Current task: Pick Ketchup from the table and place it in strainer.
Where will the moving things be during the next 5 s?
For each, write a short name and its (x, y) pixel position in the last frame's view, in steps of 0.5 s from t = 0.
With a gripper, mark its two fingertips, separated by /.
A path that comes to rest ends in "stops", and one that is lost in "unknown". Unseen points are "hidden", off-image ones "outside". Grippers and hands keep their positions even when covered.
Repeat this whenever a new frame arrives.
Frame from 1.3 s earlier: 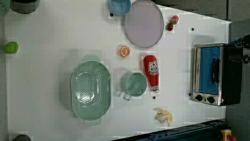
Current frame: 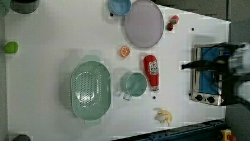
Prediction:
red ketchup bottle: (152, 72) (152, 72) (152, 72) (152, 72) (150, 72) (147, 73) (144, 75) (137, 78) (103, 91) (96, 90) (89, 88)
robot gripper: (182, 67)/(198, 67) (167, 69)/(183, 69) (154, 71)/(170, 71) (146, 73)/(161, 72) (144, 74)/(155, 73) (140, 76)/(152, 76) (136, 78)/(150, 78) (127, 82)/(143, 82) (95, 93)/(111, 93) (100, 83)/(118, 84) (105, 74)/(125, 76)

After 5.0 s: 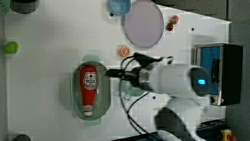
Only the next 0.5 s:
robot gripper: (105, 73)/(125, 75) (181, 69)/(200, 72)

